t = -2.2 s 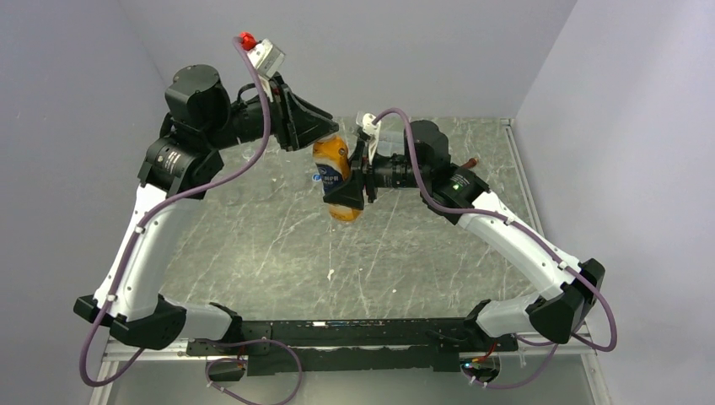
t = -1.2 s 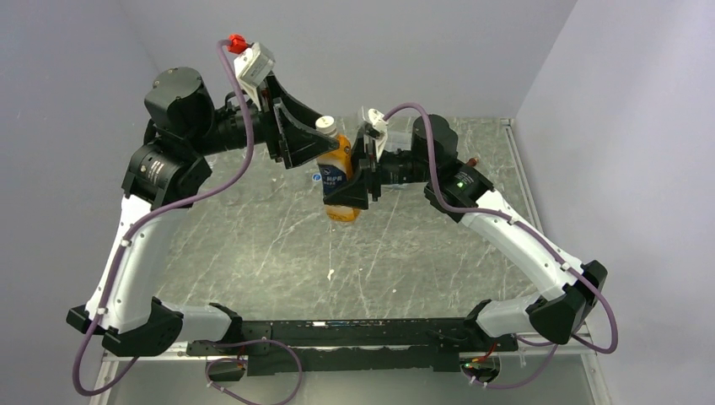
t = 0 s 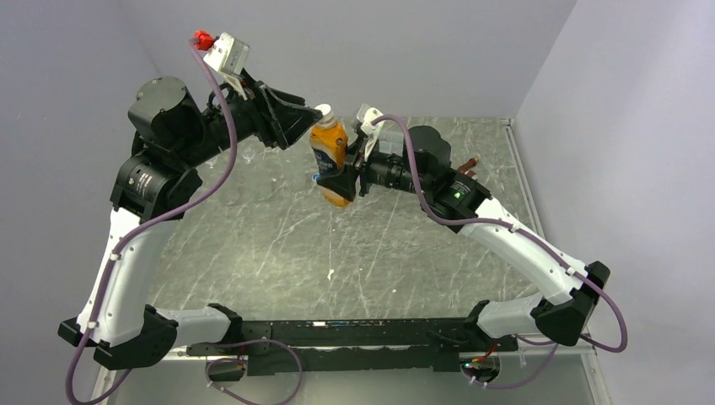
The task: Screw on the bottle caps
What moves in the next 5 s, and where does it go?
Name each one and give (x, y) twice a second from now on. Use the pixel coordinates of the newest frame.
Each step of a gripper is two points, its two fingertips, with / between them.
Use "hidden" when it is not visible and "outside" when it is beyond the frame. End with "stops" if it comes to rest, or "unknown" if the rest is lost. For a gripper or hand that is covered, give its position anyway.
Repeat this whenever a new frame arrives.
orange drink bottle: (331, 158) (331, 156) (327, 156) (327, 156) (327, 156) (326, 156) (326, 156) (328, 162) (337, 179) (345, 195) (349, 197)
white bottle cap: (323, 112) (322, 109) (317, 111) (316, 110) (316, 110) (315, 110) (314, 111) (317, 115) (326, 127) (333, 145) (339, 152)
robot's left gripper: (304, 100)/(320, 111) (306, 100)/(321, 110) (311, 101)/(325, 110) (312, 101)/(325, 110) (312, 102)/(324, 109) (311, 101)/(323, 109) (313, 103)/(324, 110) (317, 109)/(325, 115) (335, 122)/(337, 133) (341, 144)/(338, 156) (344, 149)/(333, 173)
robot's right gripper: (318, 179)/(327, 162) (317, 175)/(328, 160) (315, 177)/(326, 161) (312, 176)/(324, 160) (312, 176)/(324, 160) (312, 176)/(323, 160) (311, 176)/(323, 160) (312, 182)/(322, 166) (324, 207)/(320, 189) (338, 228)/(326, 211) (342, 234)/(328, 215)

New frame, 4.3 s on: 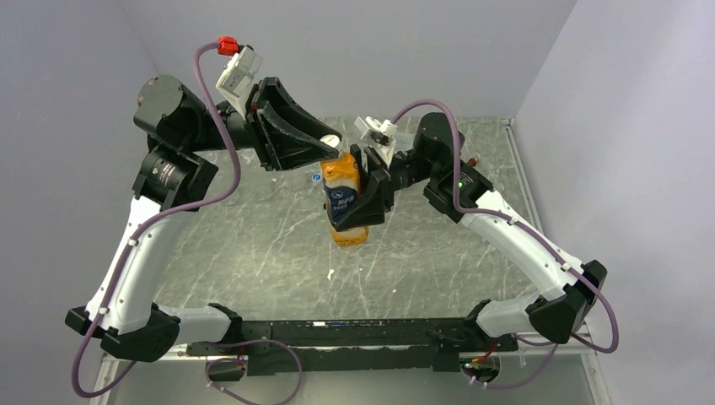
orange drink bottle: (344, 195) (348, 197) (350, 192) (345, 157) (332, 148) (332, 142) (331, 146) (331, 150) (332, 158) (343, 185) (350, 195)
white bottle cap: (331, 143) (337, 150) (340, 150) (337, 112) (320, 102) (320, 95) (320, 99) (320, 104) (322, 110) (329, 136) (335, 150)
robot's left gripper: (340, 139)/(338, 151) (342, 150)/(337, 162) (343, 143)/(333, 179) (311, 117)/(329, 147) (298, 89)/(328, 106) (299, 83)/(328, 93) (312, 86)/(334, 94) (320, 88)/(330, 92) (329, 101)/(337, 108) (346, 130)/(346, 143) (348, 150)/(343, 165)
robot's right gripper: (335, 225)/(325, 207) (342, 234)/(329, 217) (340, 226)/(329, 206) (330, 180)/(336, 162) (320, 164)/(334, 150) (318, 158)/(334, 145) (317, 158)/(332, 145) (316, 158)/(331, 145) (318, 179)/(325, 163) (334, 216)/(324, 198) (346, 231)/(331, 213)

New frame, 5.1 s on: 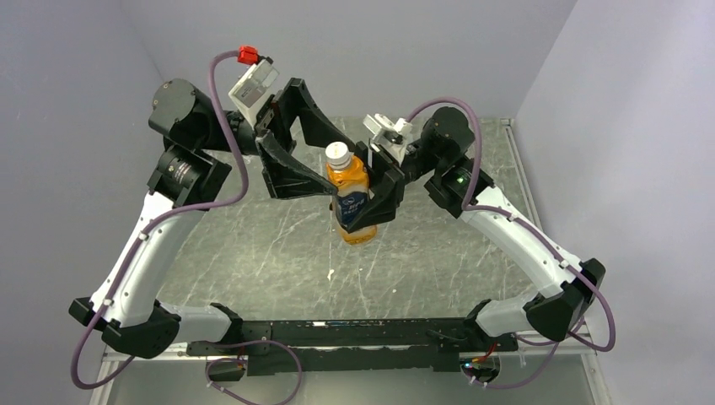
orange drink bottle: (351, 196) (341, 163) (332, 147) (328, 144) (328, 142) (324, 143) (328, 153) (337, 180) (339, 188) (336, 163) (324, 150)
white bottle cap: (337, 153) (329, 118) (317, 101) hidden hidden hidden hidden (317, 147) (317, 145) (316, 119) hidden
robot's left gripper: (353, 146)/(337, 186) (327, 120)/(332, 161) (303, 89)/(331, 112) (293, 80)/(326, 94) (304, 84)/(330, 94) (315, 85)/(325, 89) (326, 92)/(334, 98) (342, 127)/(342, 138) (344, 144)/(332, 174) (315, 105)/(327, 146) (293, 77)/(325, 90)
robot's right gripper: (345, 228)/(330, 209) (327, 189)/(327, 169) (316, 165)/(329, 150) (316, 158)/(331, 145) (313, 159)/(328, 146) (312, 159)/(327, 146) (316, 169)/(326, 153) (331, 212)/(322, 194) (338, 223)/(324, 206) (325, 188)/(327, 169) (313, 164)/(326, 149)

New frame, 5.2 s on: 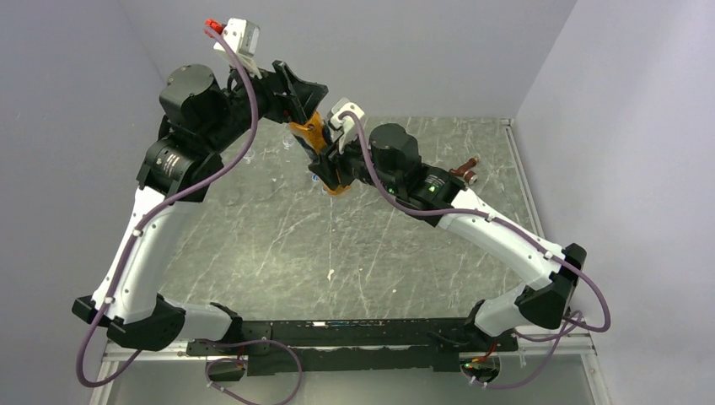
orange drink bottle: (318, 149) (326, 140) (330, 150) (334, 161) (340, 156) (345, 151) (336, 144) (328, 140) (325, 139) (326, 142) (331, 170)
white bottle cap: hidden hidden hidden (319, 114) (323, 110) (328, 105) hidden hidden hidden hidden (312, 140)
robot's left gripper: (294, 79)/(325, 87) (295, 82)/(317, 86) (307, 86)/(317, 88) (327, 108)/(333, 117) (337, 142)/(333, 160) (310, 98)/(328, 134) (292, 76)/(324, 88) (292, 82)/(320, 85) (301, 83)/(319, 85) (308, 88)/(317, 89) (326, 118)/(329, 128)
robot's right gripper: (311, 165)/(325, 150) (315, 156)/(330, 143) (316, 158)/(331, 144) (325, 188)/(324, 171) (339, 213)/(326, 195) (333, 177)/(337, 159) (319, 165)/(332, 150) (317, 153)/(332, 139) (314, 154)/(329, 140) (314, 158)/(328, 144) (322, 196)/(317, 178)

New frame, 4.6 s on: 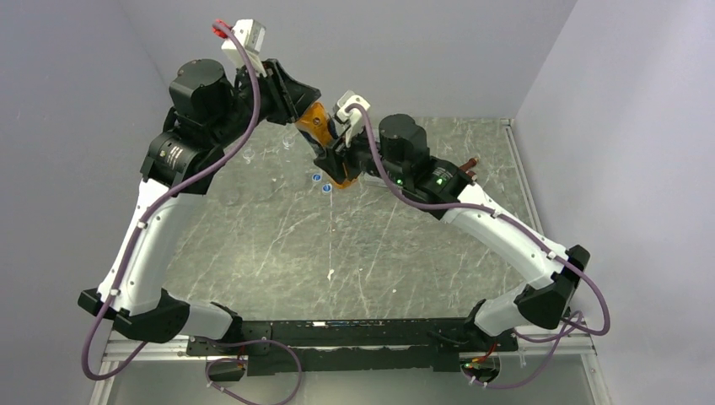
orange drink bottle: (326, 142) (332, 175) (329, 174) (321, 160) (317, 150) (315, 146) (319, 149) (327, 165) (330, 177) (324, 168) (321, 159)
white bottle cap: hidden (312, 140) hidden hidden hidden hidden hidden hidden (306, 136) (298, 134) hidden
robot's left gripper: (310, 90)/(318, 91) (327, 124)/(329, 135) (329, 127)/(327, 173) (283, 87)/(312, 104) (279, 92)/(306, 96) (284, 92)/(305, 93) (293, 95)/(303, 96) (316, 112)/(322, 119) (326, 141)/(326, 159) (289, 103)/(315, 131) (286, 95)/(312, 101)
robot's right gripper: (316, 160)/(328, 145) (324, 201)/(317, 183) (326, 203)/(319, 185) (313, 178)/(321, 161) (308, 167)/(321, 152) (305, 162)/(320, 148) (306, 166)/(320, 151) (318, 188)/(317, 171) (331, 211)/(320, 194) (314, 189)/(320, 171) (314, 174)/(327, 158)

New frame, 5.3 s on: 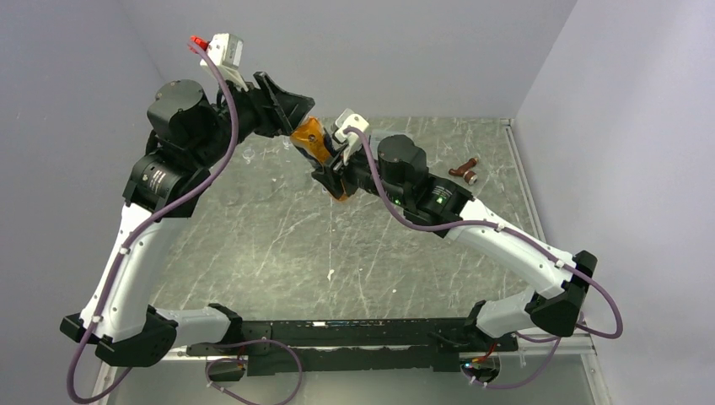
orange drink bottle: (321, 156) (322, 151) (325, 154) (329, 173) (326, 176) (327, 151) (316, 154) (316, 146) (313, 147) (316, 150) (329, 174)
white bottle cap: hidden hidden hidden (309, 132) (303, 133) (309, 105) hidden hidden hidden hidden (314, 129)
robot's left gripper: (290, 97)/(312, 99) (297, 98)/(311, 99) (305, 101)/(313, 102) (323, 117)/(325, 127) (330, 127)/(328, 172) (280, 87)/(310, 105) (282, 89)/(309, 92) (288, 95)/(307, 95) (291, 94)/(302, 94) (295, 98)/(304, 98) (323, 119)/(326, 130)
robot's right gripper: (314, 172)/(327, 157) (313, 168)/(327, 153) (314, 172)/(324, 156) (320, 199)/(313, 182) (322, 206)/(312, 189) (315, 174)/(323, 157) (310, 171)/(323, 156) (306, 162)/(320, 147) (305, 164)/(319, 149) (306, 168)/(318, 153) (320, 201)/(313, 183)

